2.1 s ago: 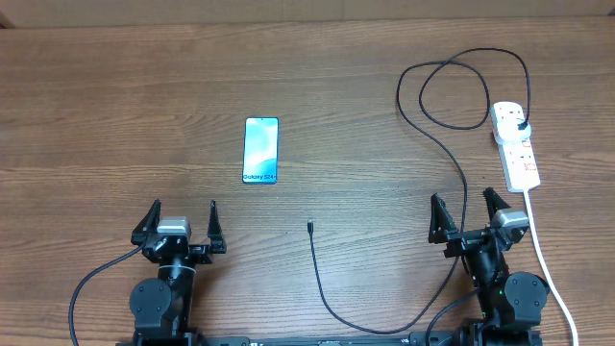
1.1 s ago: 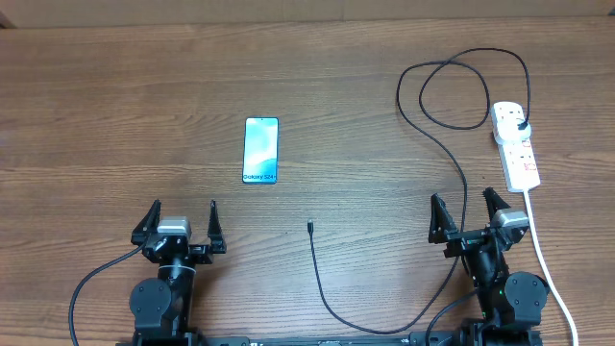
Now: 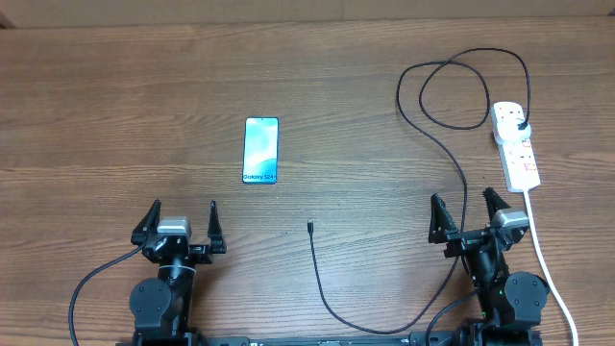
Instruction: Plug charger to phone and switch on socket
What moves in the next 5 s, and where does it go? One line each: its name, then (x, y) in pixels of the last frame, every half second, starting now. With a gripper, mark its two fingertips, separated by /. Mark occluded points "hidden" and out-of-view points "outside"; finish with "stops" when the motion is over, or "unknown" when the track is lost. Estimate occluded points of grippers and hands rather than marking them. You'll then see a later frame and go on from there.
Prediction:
robot's left gripper: (160, 203)/(213, 203) (160, 203)/(213, 203) (160, 203)/(213, 203) (160, 203)/(213, 203) (160, 203)/(213, 203) (160, 203)/(213, 203) (168, 203)/(220, 206) (158, 199)/(215, 204) (174, 177)/(227, 178) (186, 186)/(234, 179) (195, 179)/(239, 163)

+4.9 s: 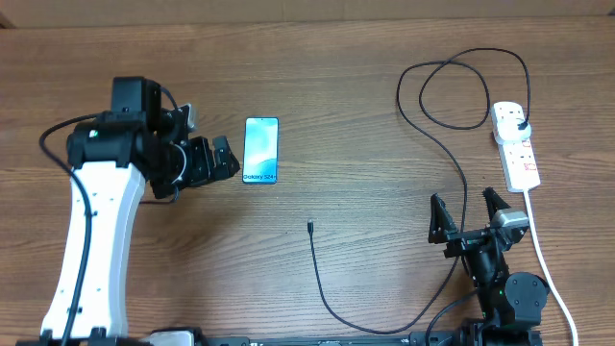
Galaxy smartphone with blue screen: (260, 150) (260, 150) (260, 150) (260, 150) (260, 150) (260, 150) (259, 151) (258, 153) (257, 157) (257, 168) (257, 169)
robot's left gripper: (193, 181)/(238, 165) (202, 172)/(243, 155) (224, 172)/(267, 161) (230, 163)/(275, 159) (233, 155)/(276, 151) (237, 158)/(279, 154) (238, 161)/(279, 158) (240, 149)/(281, 145) (242, 158)/(276, 155) (234, 180)/(276, 176) (238, 164)/(279, 162)

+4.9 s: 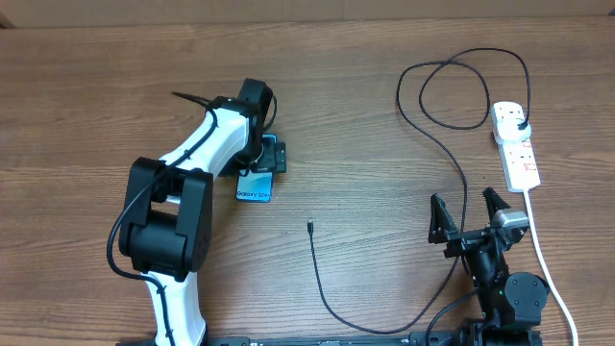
Galaxy smartphone with blue screen: (257, 168) (260, 171) (269, 175) stops
robot's left gripper: (237, 170)/(278, 167) (241, 167)/(279, 168) (253, 181)/(294, 185) (254, 180)/(296, 179) (249, 176)/(291, 173) stops

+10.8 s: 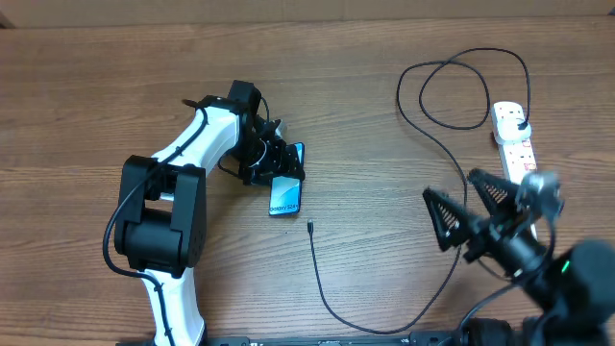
Galaxy smartphone with blue screen: (287, 179) (287, 179) (287, 180) (286, 179) (283, 177) (283, 174) (288, 176) (294, 169) (301, 158) (304, 147) (297, 132)
robot's left gripper: (276, 182)/(303, 176) (276, 183)/(304, 176) (277, 183)/(304, 176) (277, 183)/(304, 176) (273, 181)/(299, 173) (274, 179)/(300, 171) (280, 182)/(304, 173) (281, 182)/(308, 171) (280, 182)/(310, 171) (294, 156)/(302, 145) (302, 135)/(302, 125)
robot's right gripper: (425, 189)/(466, 169) (399, 147)/(417, 151) (344, 159)/(369, 166) (292, 194)/(318, 199) (272, 194)/(299, 197) (270, 192)/(292, 195) (274, 197)/(288, 198) (283, 197)/(287, 197) (288, 197)/(288, 197) (296, 163)/(296, 163) (286, 163)/(286, 163)

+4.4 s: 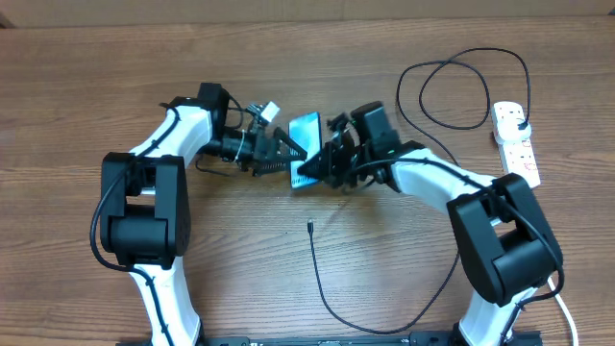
Galaxy smartphone with blue screen: (306, 150) (298, 135) (290, 120) (284, 107) (284, 102) (286, 97) (289, 91) stops
robot's left gripper: (293, 163)/(306, 152) (303, 144)/(303, 133) (302, 113)/(300, 104) (299, 103)/(297, 95) (294, 97)/(293, 91) (294, 93)/(292, 88) (294, 87)/(293, 81) (296, 85)/(295, 79) (296, 84)/(296, 81) (297, 85)/(298, 82) (299, 86)/(300, 84)
robot's right gripper: (301, 170)/(301, 170) (287, 165)/(287, 165) (282, 147)/(282, 147) (279, 136)/(279, 136) (278, 132)/(278, 132) (283, 120)/(283, 120) stops

